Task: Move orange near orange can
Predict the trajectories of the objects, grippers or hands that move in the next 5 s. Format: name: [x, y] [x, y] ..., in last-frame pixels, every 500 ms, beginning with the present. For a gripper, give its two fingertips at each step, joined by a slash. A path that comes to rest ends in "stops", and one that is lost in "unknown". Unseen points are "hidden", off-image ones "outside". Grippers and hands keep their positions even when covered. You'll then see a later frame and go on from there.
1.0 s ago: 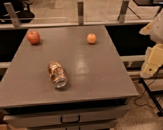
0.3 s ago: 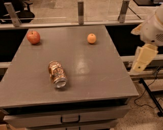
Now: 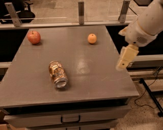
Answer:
orange fruit: [91, 39] [91, 39] [91, 39] [91, 39] [91, 39] [91, 38] [89, 37] [86, 36] [79, 39] [74, 46] [72, 53]
robot gripper: [119, 69]/[119, 33] [104, 61]/[108, 31] [98, 57]/[102, 29] [94, 53]/[100, 29] [89, 49]/[98, 30] [86, 45]/[95, 30] [85, 43]/[90, 32] [83, 41]/[85, 33] [76, 44]/[78, 37] [72, 51]/[73, 42] [71, 59]/[70, 48]

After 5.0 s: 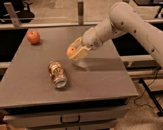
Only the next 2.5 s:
orange fruit: [72, 53] [73, 60] [73, 63] [72, 65] stops
robot gripper: [71, 59]/[70, 48] [73, 66]/[71, 55] [73, 69]/[70, 58] [74, 72]/[68, 59] [78, 75]/[66, 56] [89, 66]/[81, 39]

